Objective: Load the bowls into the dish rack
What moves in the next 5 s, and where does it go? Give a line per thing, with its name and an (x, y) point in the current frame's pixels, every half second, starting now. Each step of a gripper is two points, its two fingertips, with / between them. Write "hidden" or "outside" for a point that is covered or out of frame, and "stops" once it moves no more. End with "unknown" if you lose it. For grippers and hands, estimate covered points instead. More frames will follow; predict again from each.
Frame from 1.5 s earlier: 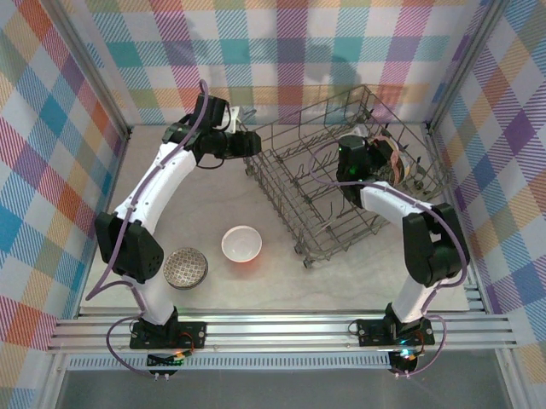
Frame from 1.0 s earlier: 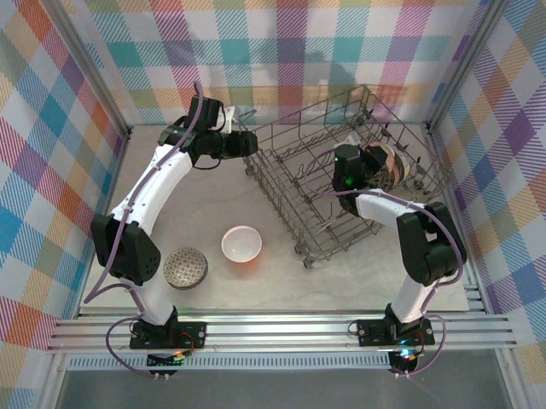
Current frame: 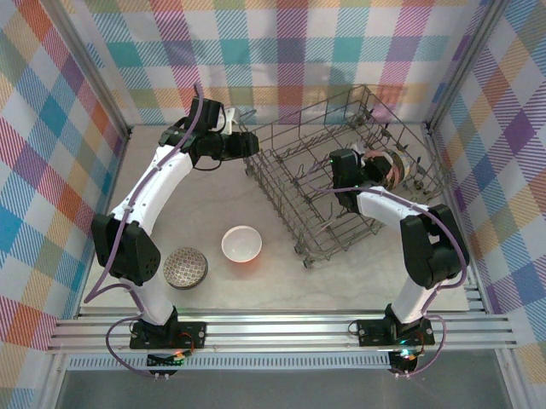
orange bowl with white interior: (241, 244) (241, 244) (241, 244) (241, 244) (241, 244) (241, 244) (241, 244) (242, 244) (243, 242) (239, 199) (233, 131)
robot's left gripper: (241, 150)/(256, 147) (241, 149)/(256, 146) (241, 149)/(256, 146) (238, 154)/(254, 150) (214, 175)/(232, 170) (209, 225)/(226, 220) (219, 240)/(233, 238) (224, 244)/(230, 243) (227, 246)/(229, 246) (220, 226)/(222, 226) (212, 135)/(214, 135)
robot's right gripper: (386, 166)/(390, 163) (383, 172)/(389, 167) (382, 175)/(390, 170) (378, 174)/(393, 164) (361, 168)/(385, 157) (347, 150)/(373, 141) (345, 149)/(371, 141) (345, 152)/(371, 145) (345, 153)/(371, 146) (338, 143)/(363, 135) (302, 125)/(320, 116)

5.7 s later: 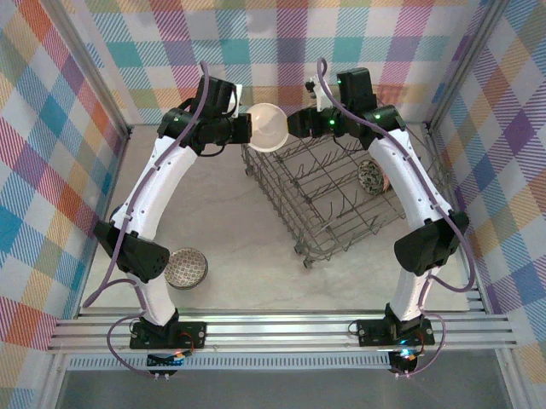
orange bowl with white interior: (265, 128) (265, 124) (267, 125) (270, 128) (282, 132) (307, 134) hidden (372, 158) (375, 166) (375, 170) (374, 172)
robot's left gripper: (246, 130)/(248, 130) (247, 127)/(248, 127) (248, 129)/(250, 129) (251, 131)/(253, 131) (257, 134)/(269, 133) (246, 131)/(263, 130) (243, 138)/(259, 135) (240, 147)/(257, 145) stops
robot's right gripper: (286, 125)/(298, 122) (286, 120)/(295, 119) (284, 124)/(293, 123) (288, 127)/(291, 127) (299, 132)/(301, 132) (347, 136)/(348, 136) (388, 152)/(389, 152) (382, 154)/(383, 153) (384, 160)/(385, 160) (384, 166)/(385, 165) (380, 168)/(381, 167)

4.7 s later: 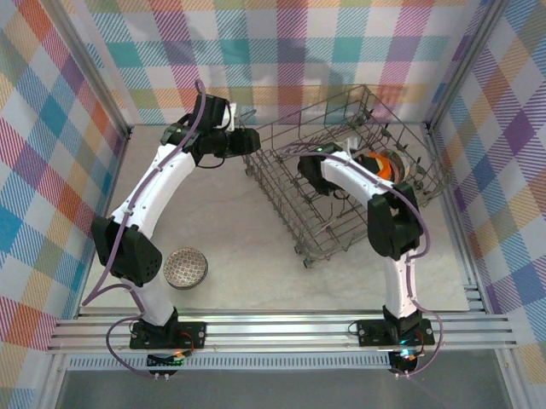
orange bowl with white interior: (375, 171) (373, 173) (370, 174) (366, 177) (363, 183) stops
robot's left gripper: (241, 146)/(256, 143) (238, 148)/(254, 144) (237, 147)/(252, 143) (237, 149)/(252, 146) (236, 150)/(252, 146) (236, 151)/(251, 146) (214, 161)/(230, 155) (182, 223)/(202, 213) (180, 263)/(202, 250) (193, 266)/(215, 256) (204, 265)/(212, 262)
robot's right gripper: (380, 165)/(381, 164) (377, 166)/(377, 165) (372, 169)/(373, 168) (367, 169)/(370, 167) (361, 174)/(369, 168) (357, 173)/(373, 162) (333, 154)/(357, 142) (309, 143)/(338, 131) (300, 148)/(326, 135) (298, 153)/(325, 140) (300, 154)/(328, 143)

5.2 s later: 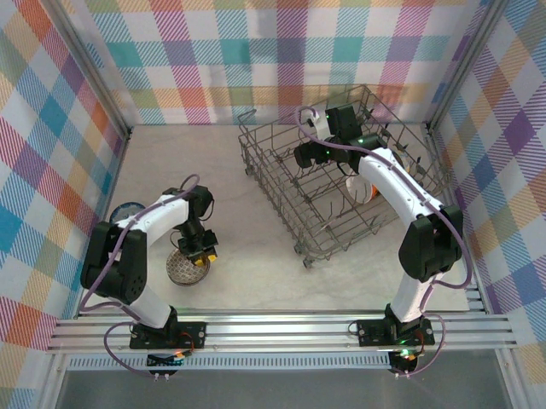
brown lattice-patterned bowl: (188, 265) (208, 239) (213, 237) (213, 237) (213, 237) (213, 237) (214, 236) (216, 234) (217, 233) (222, 219) (236, 184)
robot's left gripper: (205, 263)/(211, 260) (222, 240)/(231, 237) (219, 223)/(236, 219) (192, 235)/(208, 229) (190, 242)/(204, 236) (194, 241)/(203, 237) (197, 241)/(200, 240) (199, 240)/(200, 240) (200, 239)/(201, 239) (199, 229)/(199, 229) (196, 188)/(197, 188)
robot's right gripper: (301, 154)/(328, 143) (303, 155)/(331, 144) (305, 154)/(333, 143) (304, 150)/(332, 139) (304, 151)/(332, 140) (303, 150)/(332, 140) (303, 150)/(331, 140) (302, 148)/(330, 138) (301, 148)/(329, 139) (298, 147)/(327, 138) (290, 135)/(309, 128)

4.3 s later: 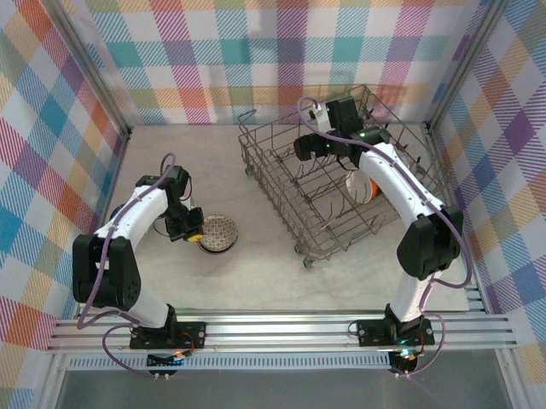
brown lattice-patterned bowl: (217, 233) (230, 198) (244, 162) (253, 141) (255, 136) (258, 134) (263, 134) (297, 142) (337, 152) (356, 160) (360, 166)
robot's left gripper: (199, 237)/(200, 237) (197, 211)/(197, 211) (209, 158)/(210, 158) (235, 146)/(236, 146) (235, 139)/(235, 139) (238, 139)/(239, 138) (241, 138)/(243, 137) (240, 133)/(257, 130) (223, 127)/(240, 122) (232, 137)/(249, 132) (233, 138)/(250, 133)
robot's right gripper: (300, 147)/(328, 138) (297, 143)/(323, 134) (271, 139)/(287, 130) (269, 145)/(281, 139) (270, 141)/(278, 139) (274, 134)/(281, 132) (280, 131)/(282, 131) (299, 132)/(301, 132) (365, 138)/(366, 138) (380, 167)/(381, 167) (378, 167)/(379, 167)

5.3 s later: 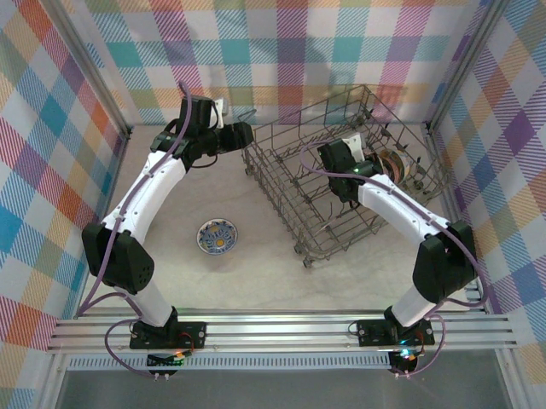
brown lattice-patterned bowl: (363, 170) (363, 174) (363, 178) (362, 180) (361, 179) (359, 178) (359, 178) (359, 177) (357, 178) (354, 183) (351, 186)
robot's left gripper: (233, 139)/(250, 134) (233, 141)/(250, 136) (231, 145)/(248, 140) (229, 147)/(246, 142) stops
robot's right gripper: (376, 164)/(376, 163) (374, 169)/(374, 168) (369, 169)/(370, 169) (370, 176)/(371, 175) (362, 173)/(362, 173) (360, 168)/(361, 167) (364, 167)/(365, 167) (363, 168)/(363, 168) (357, 171)/(360, 169) (353, 184)/(358, 181) (352, 185)/(358, 180)

